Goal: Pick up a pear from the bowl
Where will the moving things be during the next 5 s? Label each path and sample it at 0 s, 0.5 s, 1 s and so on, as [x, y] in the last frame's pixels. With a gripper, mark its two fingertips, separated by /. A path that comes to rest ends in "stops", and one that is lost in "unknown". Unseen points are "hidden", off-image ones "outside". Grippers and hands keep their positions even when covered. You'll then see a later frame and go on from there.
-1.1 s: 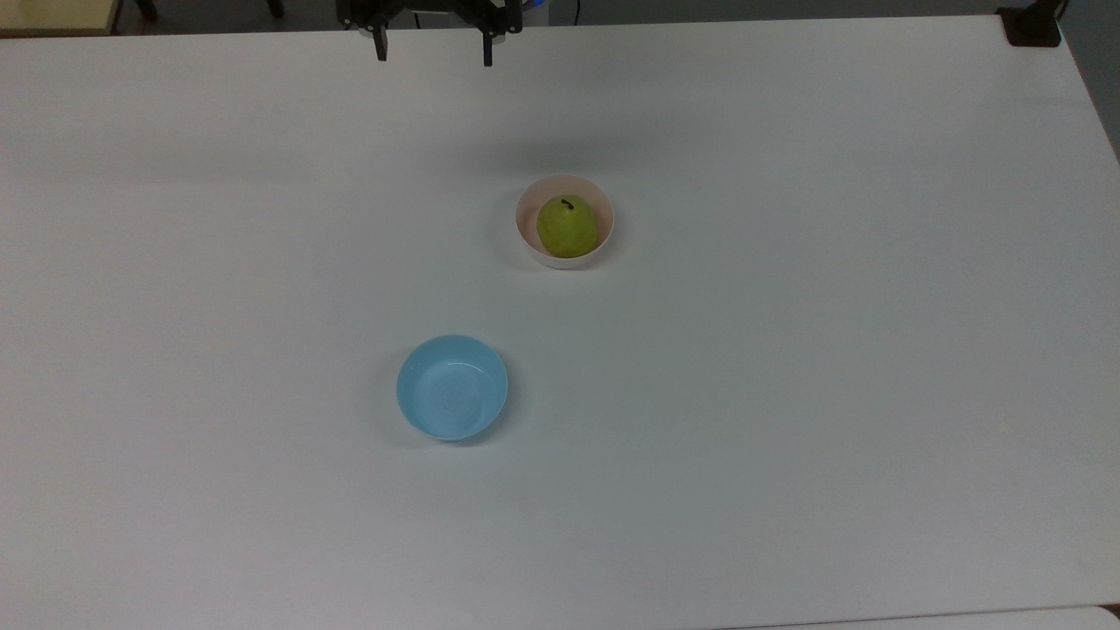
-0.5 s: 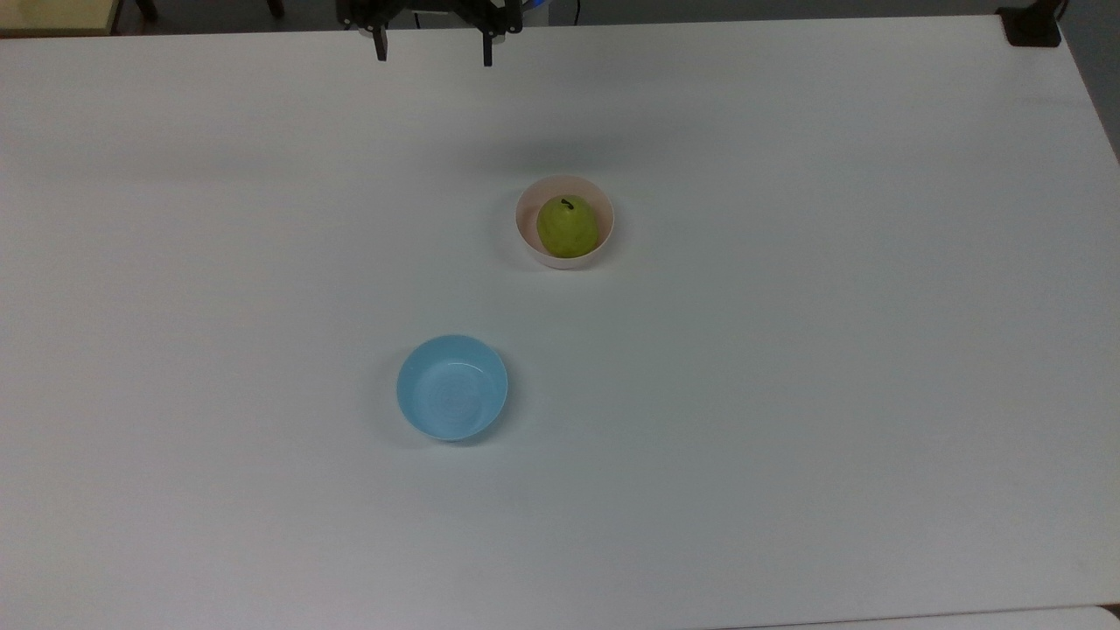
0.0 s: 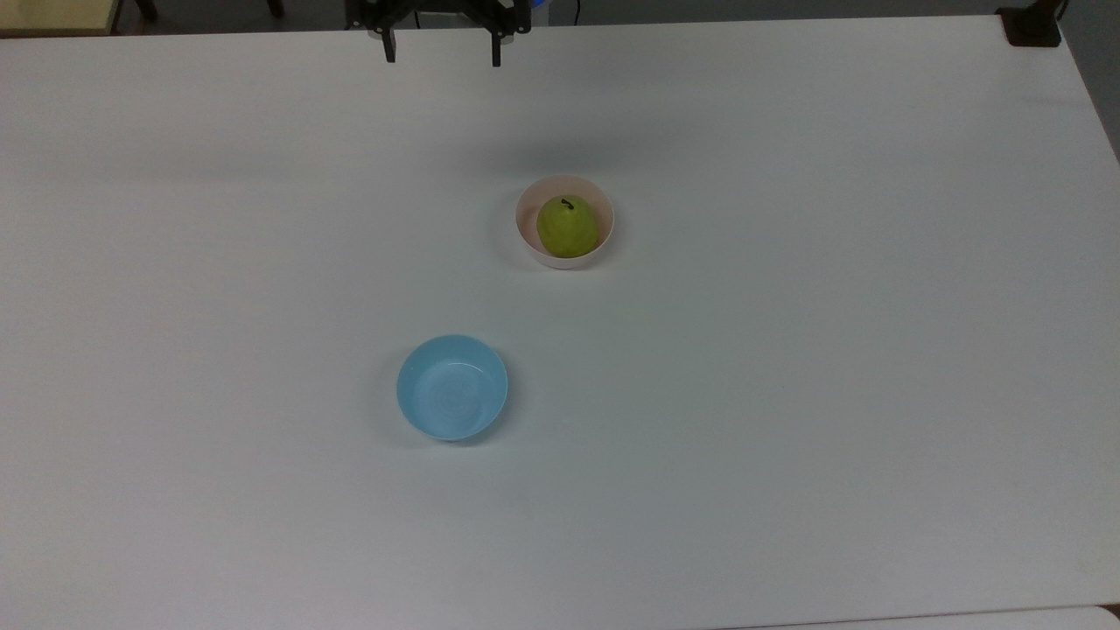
green pear: [567, 226] [567, 226] [567, 226] [567, 226] [567, 226] [567, 223] [568, 189] [531, 141] [420, 146] [392, 215] [396, 261]
gripper: [398, 55]/[492, 60] [487, 63]/[579, 58] [531, 129]/[613, 118] [537, 199]/[609, 188] [541, 220]/[603, 210] [545, 224]/[592, 216] [544, 193]/[593, 186] [527, 107]/[584, 100] [391, 115]/[450, 110] [357, 215]/[411, 212] [370, 254]/[421, 250]

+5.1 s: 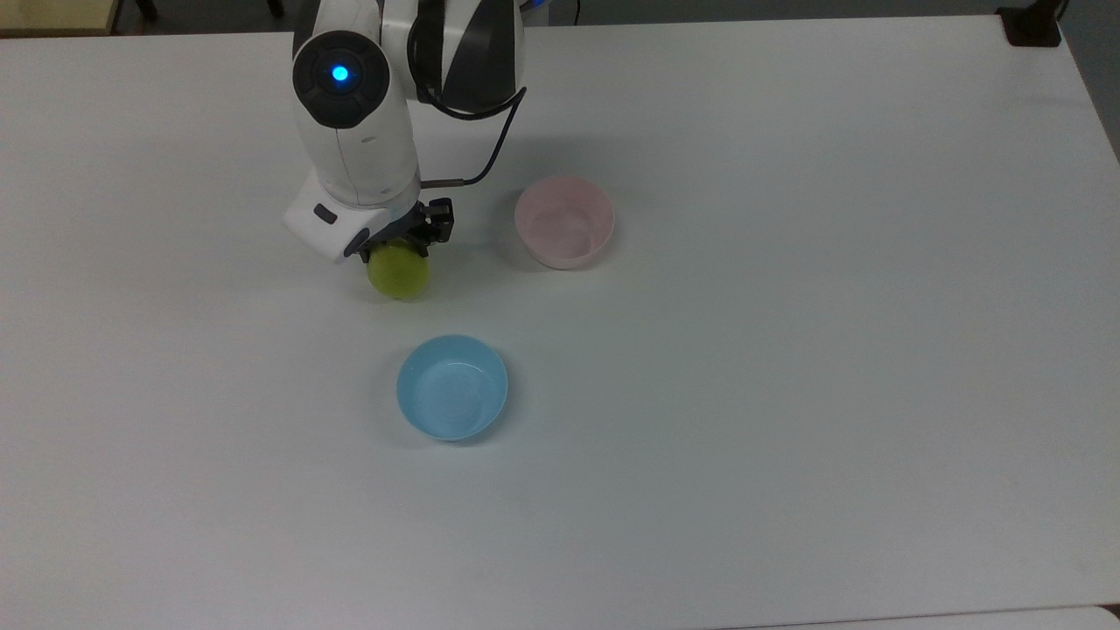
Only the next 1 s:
gripper: [369, 255]/[421, 250] [353, 218]/[434, 213] [385, 81]/[479, 80]

